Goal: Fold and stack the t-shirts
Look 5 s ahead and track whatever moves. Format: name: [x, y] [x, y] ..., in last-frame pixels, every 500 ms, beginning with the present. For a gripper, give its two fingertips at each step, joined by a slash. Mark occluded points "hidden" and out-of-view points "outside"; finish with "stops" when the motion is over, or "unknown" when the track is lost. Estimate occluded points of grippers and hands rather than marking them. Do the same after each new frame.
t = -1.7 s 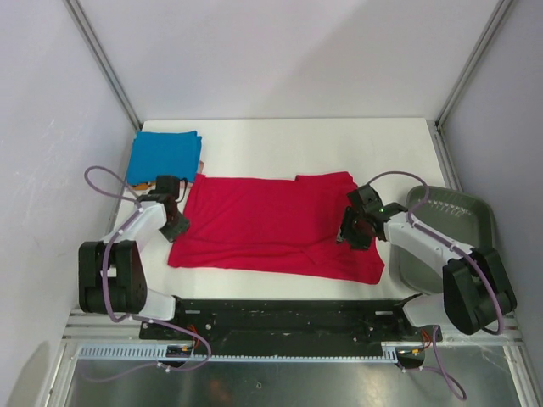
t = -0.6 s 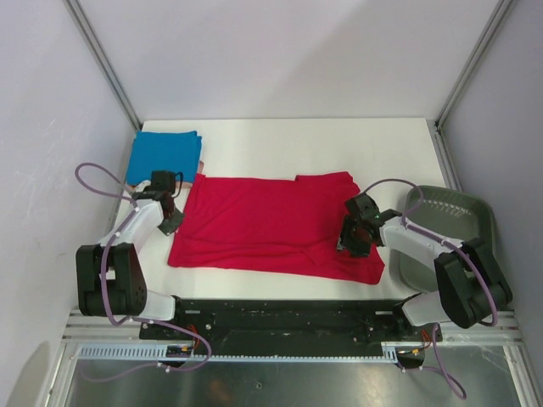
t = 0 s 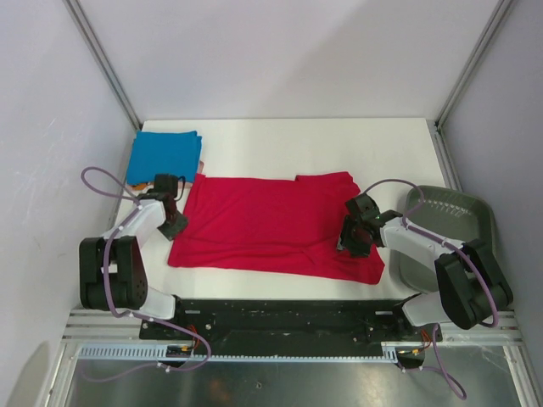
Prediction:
robot's left gripper: [174, 237]/[179, 232] [178, 235]/[178, 235] [175, 235]/[175, 235] [173, 236]/[173, 236] [169, 235]/[169, 235] [171, 231]/[183, 220] [252, 224]/[264, 224] [301, 252]/[312, 255] [311, 260]/[322, 263] [318, 261]/[320, 262] [316, 255]/[316, 255]
robot's right gripper: [338, 251]/[350, 255] [338, 251]/[350, 255] [338, 252]/[351, 256] [338, 252]/[350, 256] [338, 251]/[350, 255] [341, 250]/[353, 254] [357, 246]/[368, 251] [359, 243]/[367, 247] [359, 242]/[366, 246] [361, 243]/[362, 243] [359, 234]/[359, 234]

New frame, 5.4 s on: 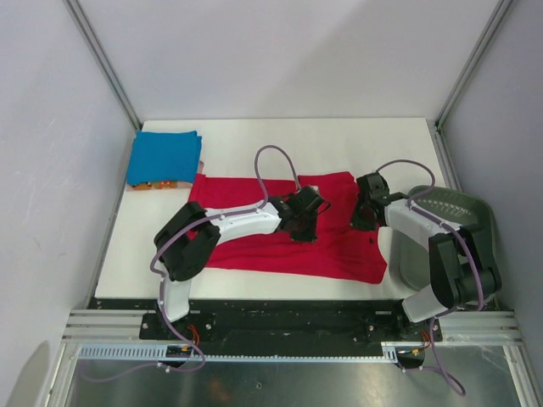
robot's left gripper: [313, 241]/[313, 241] [303, 228]/[315, 228] [283, 209]/[295, 207] [238, 185]/[247, 181] [211, 173]/[218, 169] [200, 176]/[206, 172] [196, 176]/[202, 172] [196, 178]/[197, 178] stops
robot's right gripper: [353, 227]/[353, 227] [346, 209]/[354, 212] [347, 207]/[353, 209] [349, 184]/[356, 187] [347, 182]/[353, 185] [348, 180]/[355, 183] [348, 181]/[354, 184] [348, 183]/[354, 186] [352, 174]/[361, 178] [346, 166]/[356, 172] [347, 171]/[348, 172]

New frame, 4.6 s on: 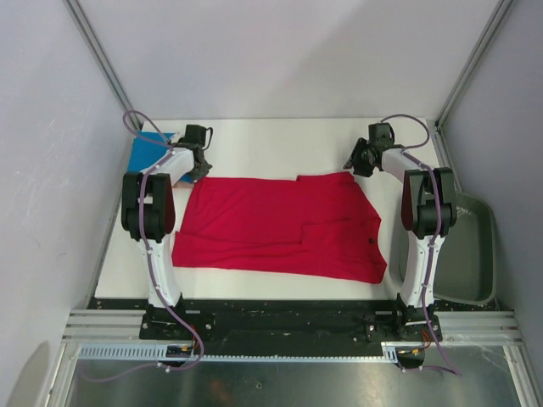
red t-shirt: [280, 226] [280, 226] [280, 225] [280, 229] [280, 236] [280, 239] stops
robot's left gripper: [200, 178]/[200, 178] [200, 178]/[200, 178] [197, 175]/[197, 175] [188, 184]/[188, 184] [181, 190]/[181, 190] [182, 215]/[182, 215] [181, 209]/[181, 209] [182, 221]/[182, 221] [181, 218]/[181, 218] [178, 232]/[184, 226] [192, 211]/[203, 202]
robot's right gripper: [345, 168]/[353, 172] [348, 172]/[348, 172] [355, 164]/[355, 164] [357, 178]/[357, 178] [357, 203]/[357, 203] [353, 222]/[353, 222] [360, 217]/[360, 217] [358, 230]/[358, 230] [360, 228]/[360, 228] [356, 234]/[360, 236] [348, 217]/[358, 221]

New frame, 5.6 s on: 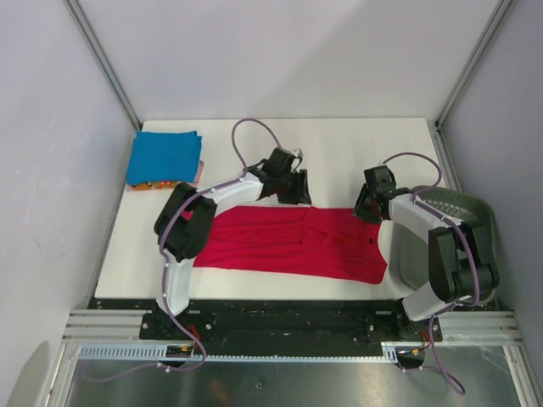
robot's left gripper: [299, 202]/[310, 202] [311, 210]/[318, 210] [315, 211]/[315, 211] [312, 214]/[312, 214] [307, 226]/[307, 226] [308, 237]/[308, 237] [306, 240]/[307, 240] [305, 239]/[305, 239] [297, 237]/[309, 238] [283, 225]/[295, 225] [275, 225]/[288, 224]
robot's right gripper: [355, 216]/[364, 219] [355, 216]/[364, 219] [359, 218]/[359, 218] [357, 215]/[357, 215] [354, 219]/[354, 219] [355, 244]/[355, 244] [353, 252]/[353, 252] [348, 256]/[348, 256] [348, 256]/[359, 261] [347, 268]/[357, 277] [353, 269]/[360, 277]

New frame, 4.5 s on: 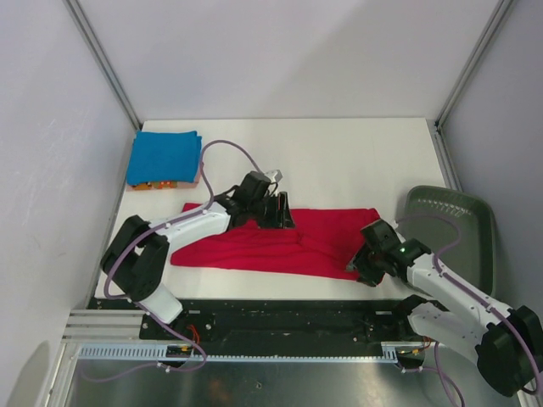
red t-shirt: [280, 241] [280, 241] [280, 232] [286, 204] [294, 196] [295, 196] [297, 197] [311, 202] stops
robot's left gripper: [282, 226]/[294, 226] [275, 225]/[287, 224] [267, 222]/[279, 221] [265, 229]/[277, 228] [270, 241]/[277, 242] [278, 252]/[281, 252] [281, 262]/[281, 262] [319, 270]/[319, 270] [315, 250]/[320, 251] [278, 256]/[278, 256] [272, 264]/[272, 264]
robot's right gripper: [347, 270]/[357, 279] [354, 268]/[360, 277] [360, 243]/[364, 251] [352, 155]/[357, 160] [347, 149]/[355, 154] [358, 152]/[366, 156] [364, 150]/[366, 151] [373, 141]/[383, 148] [354, 145]/[364, 152] [331, 227]/[338, 230] [328, 261]/[336, 264]

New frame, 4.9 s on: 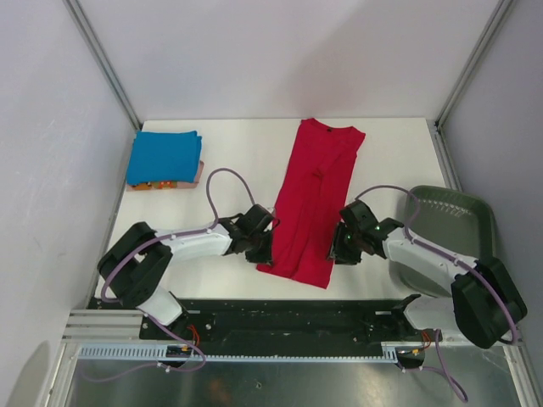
red t-shirt: [312, 202] [312, 202] [312, 202] [312, 202] [312, 202] [312, 202] [312, 202] [314, 203] [318, 211] [320, 198] [320, 186]
robot's left gripper: [272, 264]/[272, 264] [270, 262]/[270, 262] [268, 262]/[268, 262] [263, 264]/[264, 264] [261, 265]/[263, 265] [256, 263]/[262, 263] [255, 264]/[263, 264] [265, 268]/[265, 268] [280, 285]/[280, 285] [293, 247]/[293, 247] [298, 201]/[298, 201]
robot's right gripper: [326, 259]/[334, 261] [327, 281]/[337, 285] [323, 282]/[333, 287] [323, 280]/[332, 284] [322, 280]/[331, 285] [320, 281]/[325, 284] [324, 284]/[324, 284] [328, 283]/[328, 283] [347, 291]/[347, 291] [348, 256]/[348, 256] [351, 201]/[351, 201]

